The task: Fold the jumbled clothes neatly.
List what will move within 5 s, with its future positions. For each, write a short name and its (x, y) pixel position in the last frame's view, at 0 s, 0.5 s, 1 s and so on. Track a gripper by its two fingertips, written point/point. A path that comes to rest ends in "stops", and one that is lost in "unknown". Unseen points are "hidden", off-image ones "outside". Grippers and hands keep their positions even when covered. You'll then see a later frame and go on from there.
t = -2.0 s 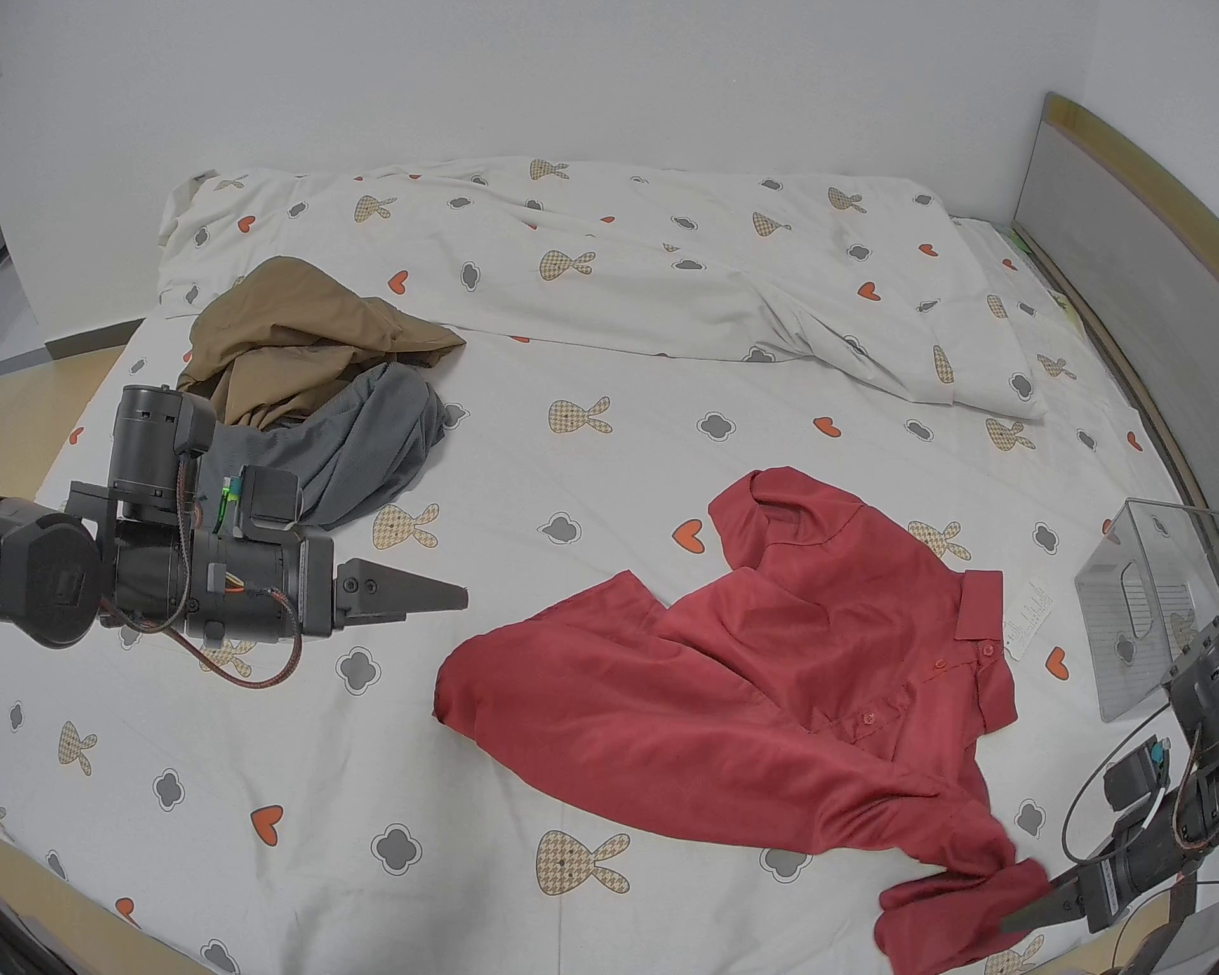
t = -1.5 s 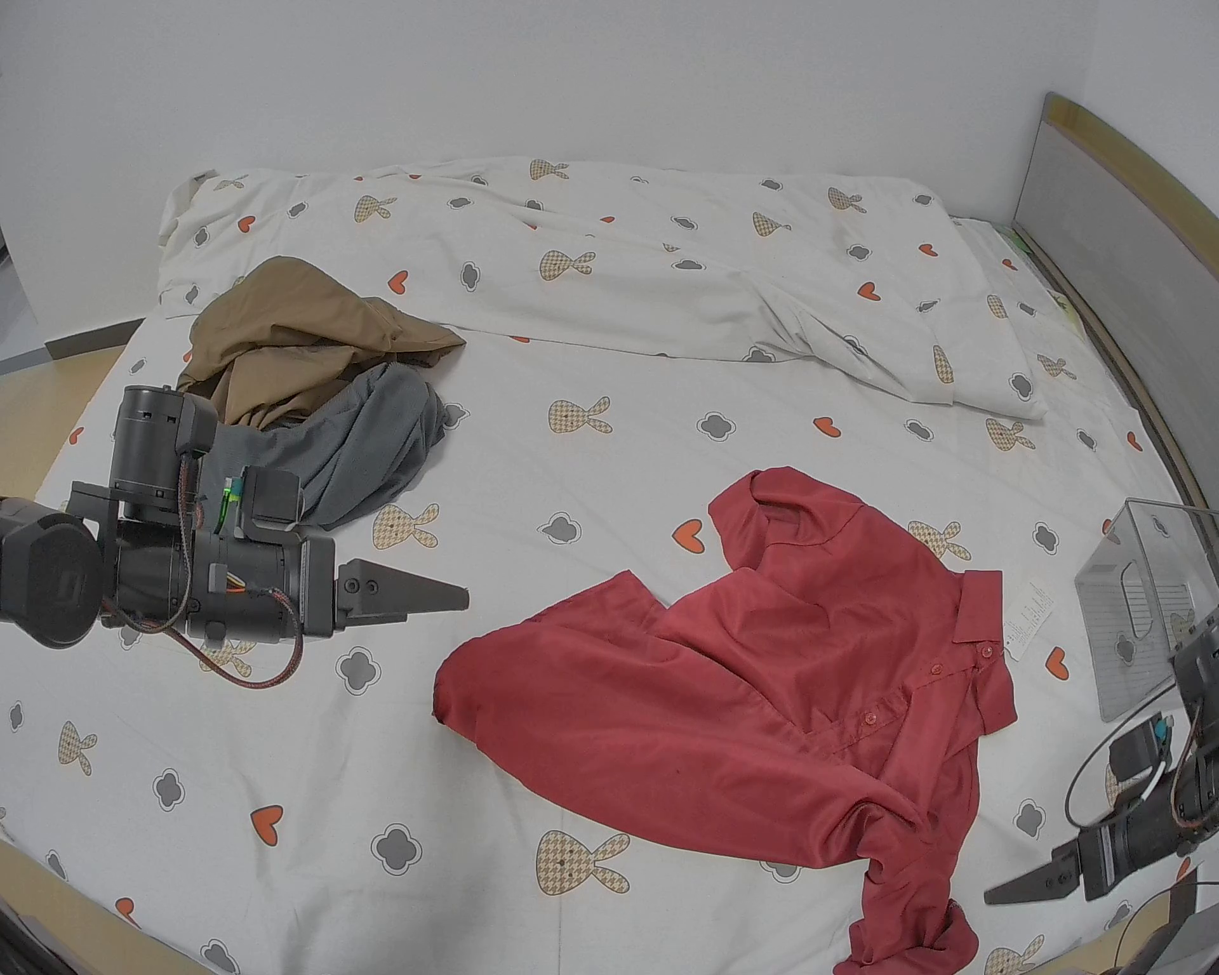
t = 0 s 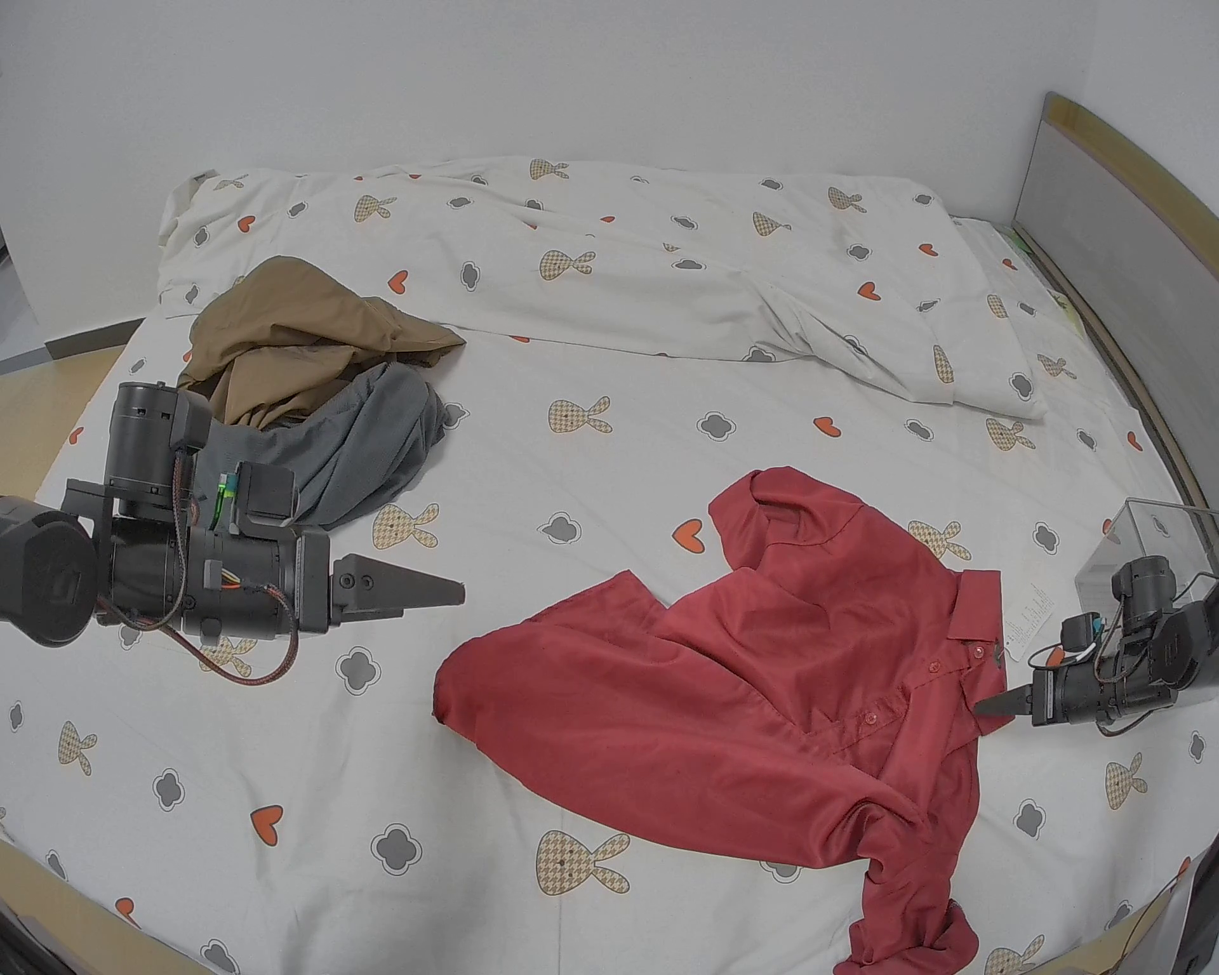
robot's left gripper: (404, 601)/(460, 586) (403, 601)/(460, 586) (404, 602)/(460, 587) (404, 602)/(460, 587) (404, 602)/(460, 587) (404, 603)/(461, 588) (406, 611)/(462, 588) (431, 678)/(489, 671) (457, 642)/(513, 631) (457, 649)/(512, 643) (523, 670)/(552, 670)
robot's right gripper: (980, 700)/(1008, 699) (1028, 689)/(1030, 689) (1001, 691)/(1016, 694) (968, 695)/(1006, 699) (994, 696)/(997, 696) (1063, 696)/(1065, 698) (1060, 702)/(1063, 705) (1072, 620)/(1095, 653) (1096, 539)/(1109, 573) (1094, 554)/(1104, 581) (1091, 558)/(1101, 585)

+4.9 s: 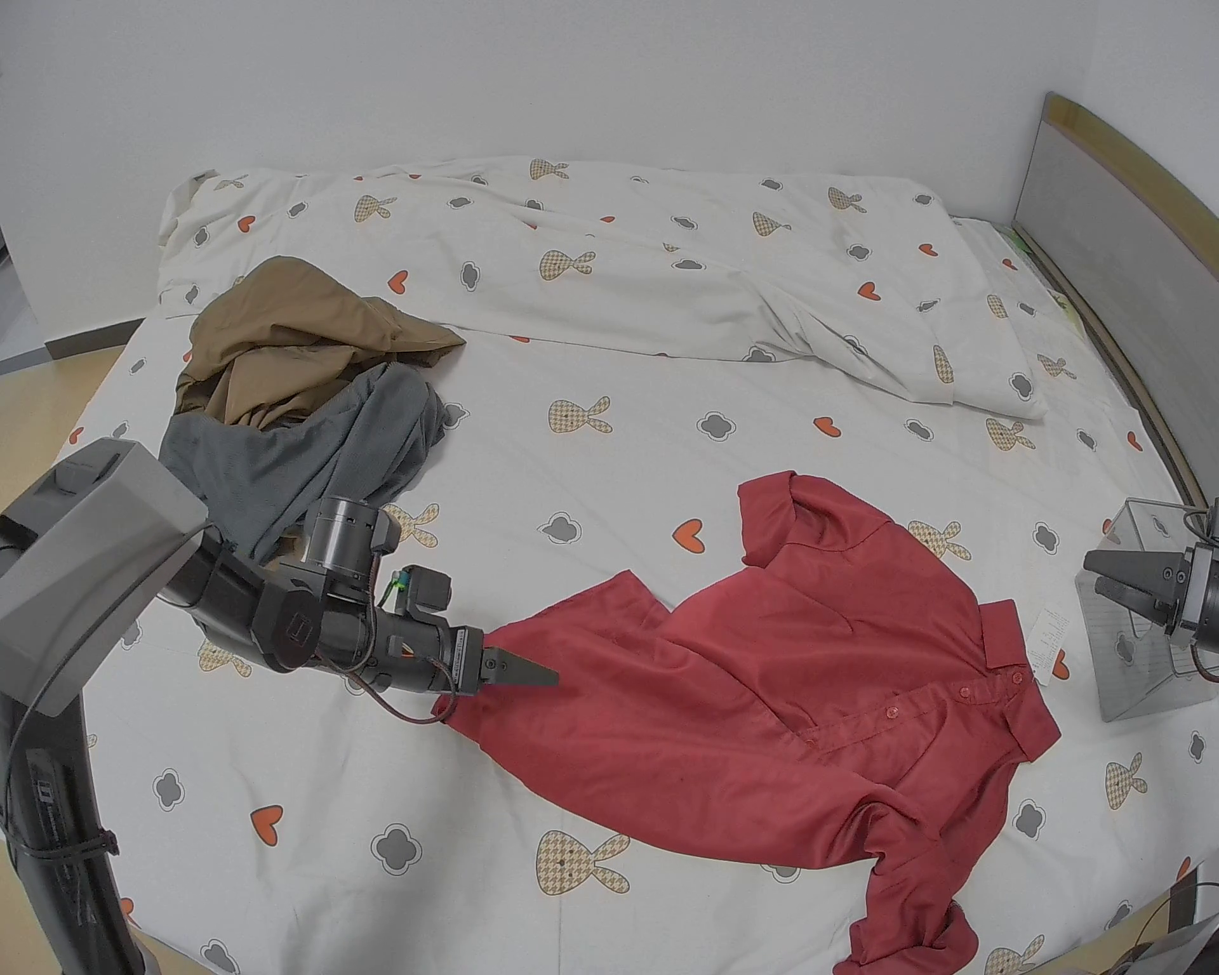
red button-up shirt: (781, 712) (766, 707) (751, 701) (739, 696) (737, 697) (737, 697) (737, 697) (735, 701) stops
robot's left gripper: (508, 672)/(557, 672) (493, 615)/(496, 614) (419, 592)/(422, 590) (405, 613)/(459, 595) (456, 553)/(511, 542) (485, 566)/(539, 563) (506, 588)/(552, 587) (517, 611)/(520, 611) (475, 610)/(526, 621) (475, 599)/(534, 617) (497, 627)/(500, 628)
robot's right gripper: (1092, 557)/(1101, 583) (1086, 565)/(1095, 591) (1074, 573)/(1084, 598) (1067, 582)/(1077, 607) (1054, 592)/(1063, 616) (1050, 595)/(1059, 619) (1049, 597)/(1058, 622) stops

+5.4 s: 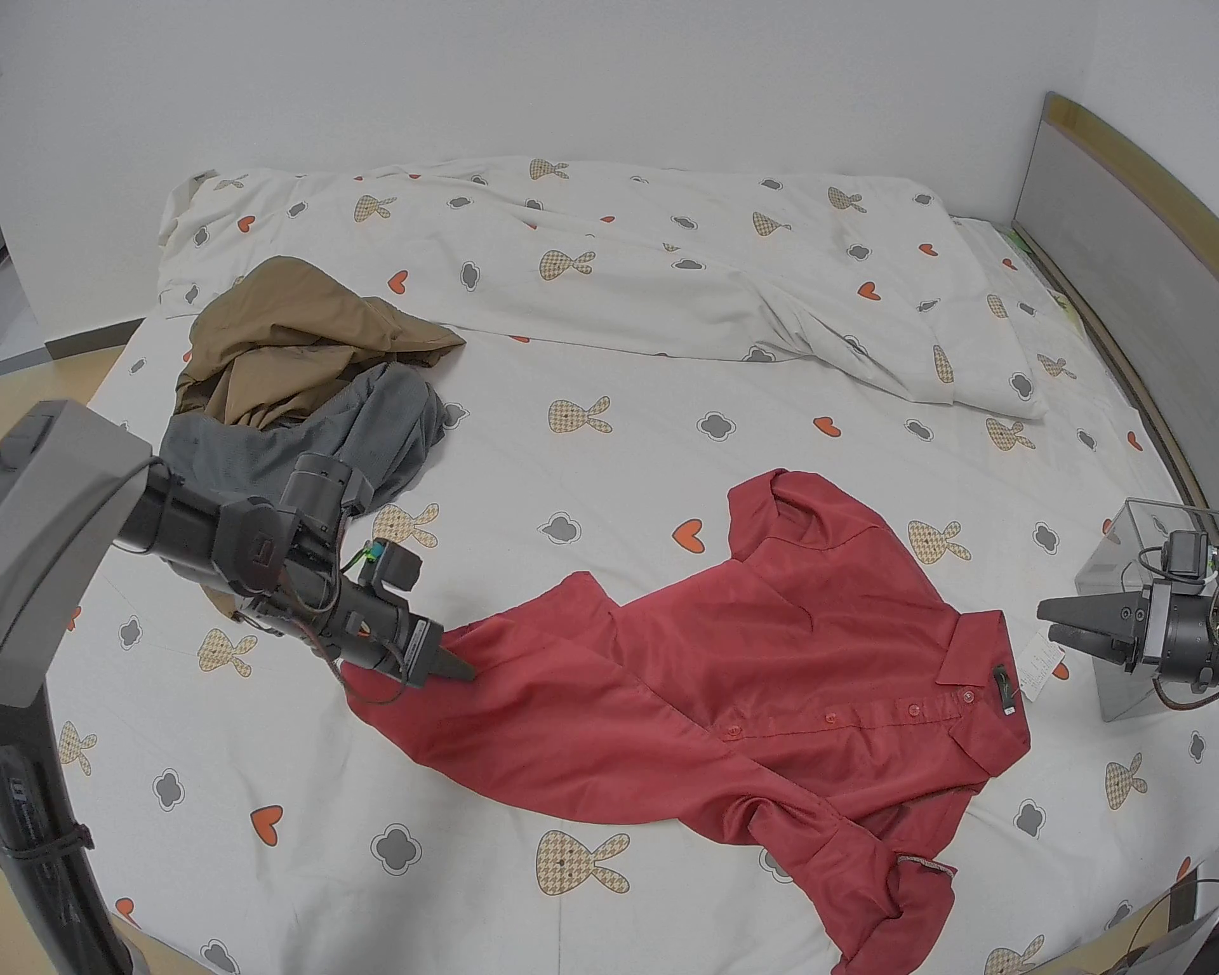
red button-up shirt: (729, 708) (728, 712) (728, 712) (728, 712) (728, 713) (716, 723) (684, 751) (673, 761) (669, 766) stops
robot's left gripper: (473, 665)/(476, 666) (437, 728)/(446, 734) (404, 720)/(466, 762) (472, 657)/(540, 707) (516, 699)/(571, 742) (506, 786)/(509, 788) (418, 919)/(421, 922) (398, 937)/(401, 941) (395, 935)/(402, 944) (375, 865)/(437, 950) (450, 811)/(518, 865)
robot's right gripper: (1044, 606)/(1054, 631) (1044, 607)/(1054, 631) (1043, 613)/(1053, 637) (1041, 617)/(1051, 640) (1040, 619)/(1049, 642) (1031, 634)/(1042, 656) (971, 747)/(1010, 761) (930, 838)/(982, 841) (893, 823)/(950, 831) (890, 820)/(946, 830) (883, 803)/(938, 818)

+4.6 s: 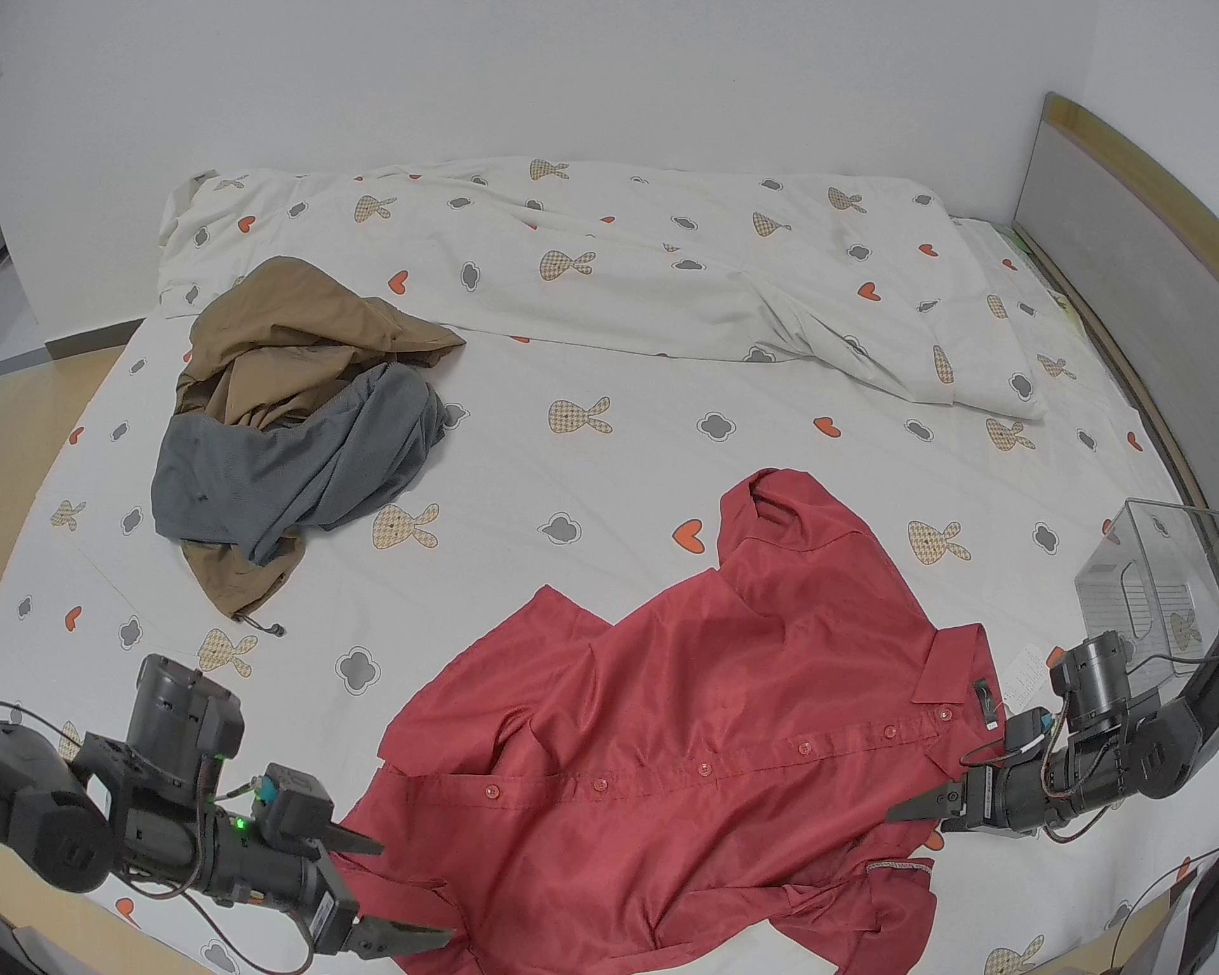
robot's left gripper: (385, 844)/(448, 928) (461, 824)/(530, 875) (420, 937)/outside (382, 931)/outside (421, 827)/(479, 903) (430, 858)/(484, 931) (361, 943)/outside (330, 942)/outside (356, 920)/outside (348, 690)/(418, 722) (355, 481)/(433, 472)
robot's right gripper: (889, 809)/(945, 822) (882, 802)/(937, 818) (884, 800)/(938, 816) (887, 795)/(941, 811) (887, 794)/(942, 810) (888, 793)/(942, 810) (887, 794)/(941, 810) (886, 796)/(941, 813) (881, 784)/(936, 805) (977, 611)/(1020, 650) (991, 543)/(1034, 587)

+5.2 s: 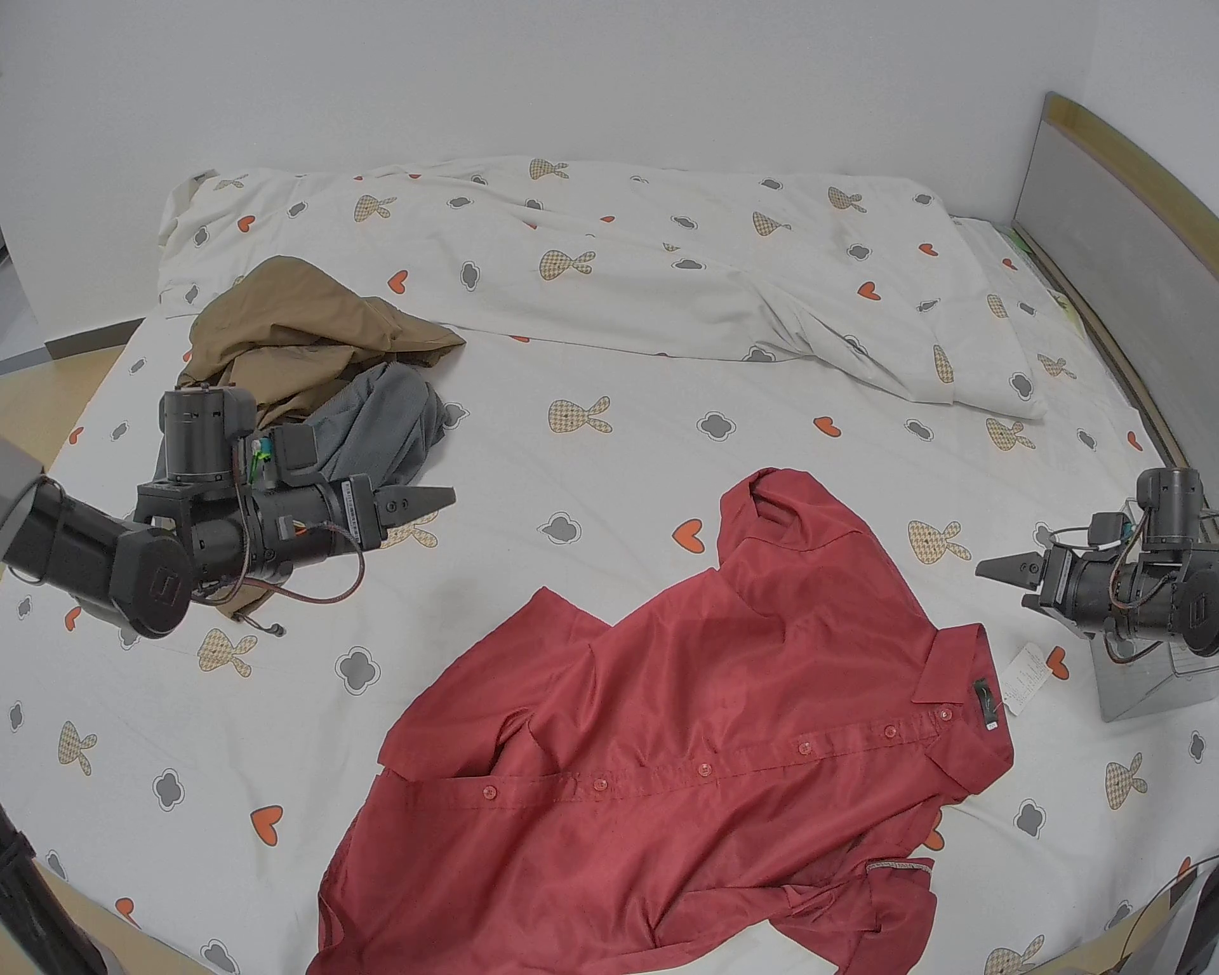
red button-up shirt: (659, 773) (659, 773) (659, 773) (659, 773) (654, 767) (643, 754) (639, 748) (644, 739) (658, 720) (669, 699) (673, 683)
robot's left gripper: (386, 505)/(454, 492) (452, 572)/(489, 556) (488, 617)/(525, 608) (515, 636)/(548, 630) (515, 620)/(517, 620) (445, 557)/(446, 556) (421, 544)/(423, 544) (420, 547)/(421, 546) (415, 536)/(416, 535) (391, 503)/(392, 502) (380, 499)/(385, 495)
robot's right gripper: (983, 562)/(1028, 595) (967, 612)/(1011, 635) (964, 625)/(1008, 648) (961, 630)/(1006, 653) (965, 618)/(1009, 641) (956, 587)/(999, 605) (931, 616)/(975, 634) (942, 634)/(945, 635) (988, 561)/(991, 564) (989, 528)/(991, 530) (988, 516)/(992, 520)

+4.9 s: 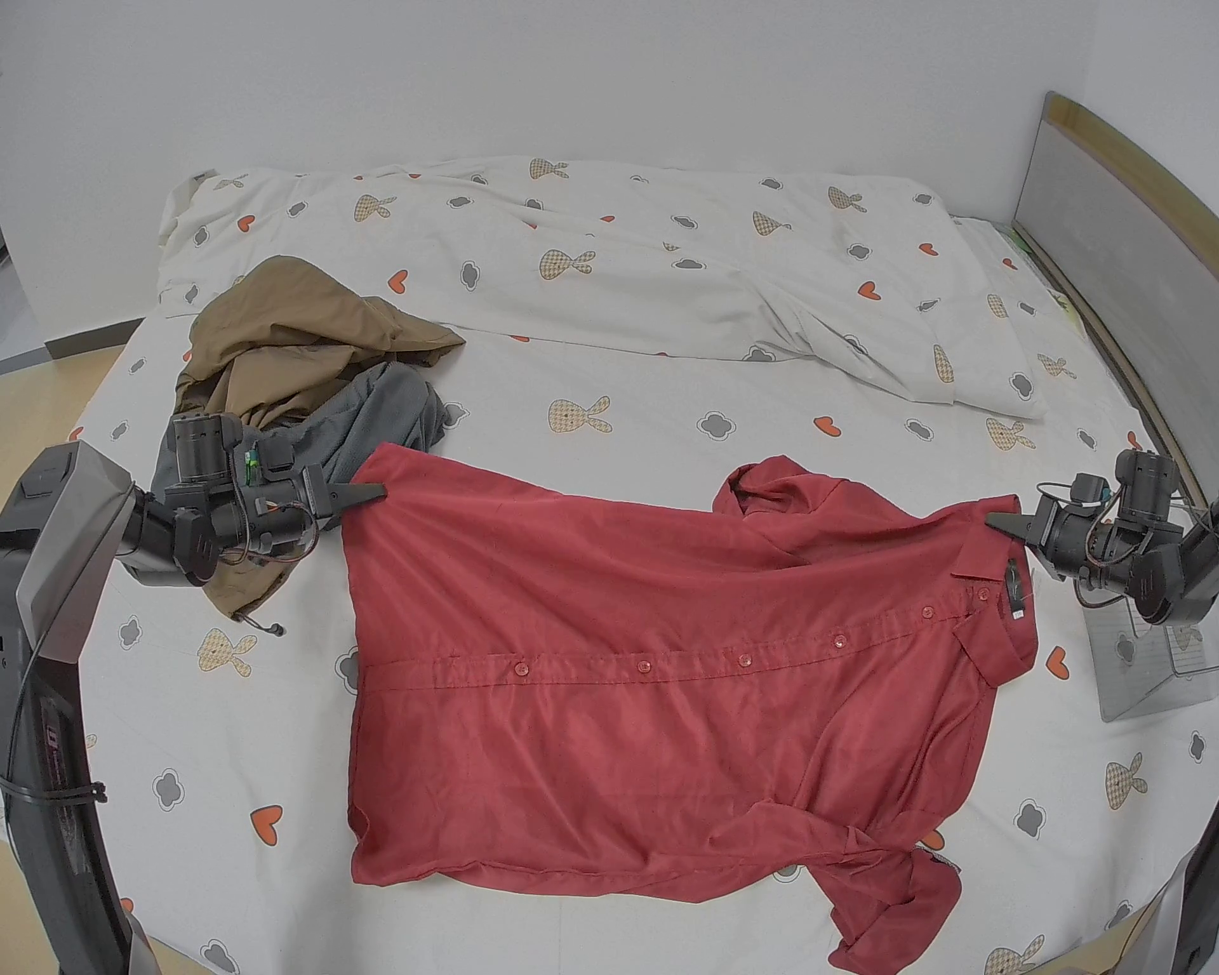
red button-up shirt: (674, 680) (670, 697) (670, 697) (670, 697) (671, 697) (671, 698) (672, 698) (674, 699) stops
robot's left gripper: (382, 490)/(384, 489) (359, 523)/(387, 495) (357, 612)/(389, 586) (377, 765)/(409, 758) (417, 808)/(449, 815) (426, 823)/(458, 831) (431, 827)/(466, 835) (425, 852)/(462, 861) (436, 882)/(475, 895) (455, 890)/(495, 907) (438, 917)/(487, 944)
robot's right gripper: (992, 513)/(994, 516) (977, 501)/(1010, 535) (984, 574)/(1015, 609) (967, 751)/(999, 753) (974, 756)/(1006, 758) (932, 791)/(965, 790) (915, 788)/(942, 791) (953, 760)/(955, 761) (975, 782)/(977, 783) (985, 809)/(987, 810) (985, 811)/(987, 812)

